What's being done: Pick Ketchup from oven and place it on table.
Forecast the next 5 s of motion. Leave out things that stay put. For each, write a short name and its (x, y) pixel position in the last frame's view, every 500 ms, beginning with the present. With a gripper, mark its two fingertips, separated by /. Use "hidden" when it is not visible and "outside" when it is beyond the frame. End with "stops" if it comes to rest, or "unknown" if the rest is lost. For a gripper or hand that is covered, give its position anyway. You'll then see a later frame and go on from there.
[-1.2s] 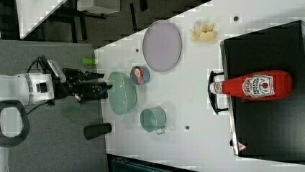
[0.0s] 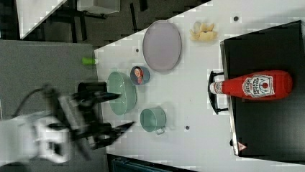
red plush ketchup bottle: (254, 86) (254, 86) (254, 86) (254, 86) (256, 85) (260, 83) (252, 86) (194, 83) (137, 80) (121, 83) (143, 90)
black two-finger gripper: (120, 95)/(135, 122) (189, 86)/(199, 117) (230, 77)/(237, 114) (249, 73)/(254, 107) (254, 73)/(258, 101) (257, 75)/(260, 95) (249, 77)/(252, 98) (189, 73)/(199, 94) (130, 68)/(145, 90) (115, 72)/(130, 89) (139, 82)/(151, 94)

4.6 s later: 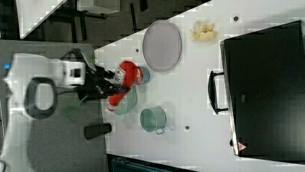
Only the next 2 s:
red plush ketchup bottle: (122, 84) (151, 92) (168, 94) (185, 96) (194, 97)
black two-finger gripper: (117, 75)/(131, 89) (147, 84)/(158, 96) (156, 84)/(167, 97) (165, 84)/(175, 99) (170, 84)/(180, 99)

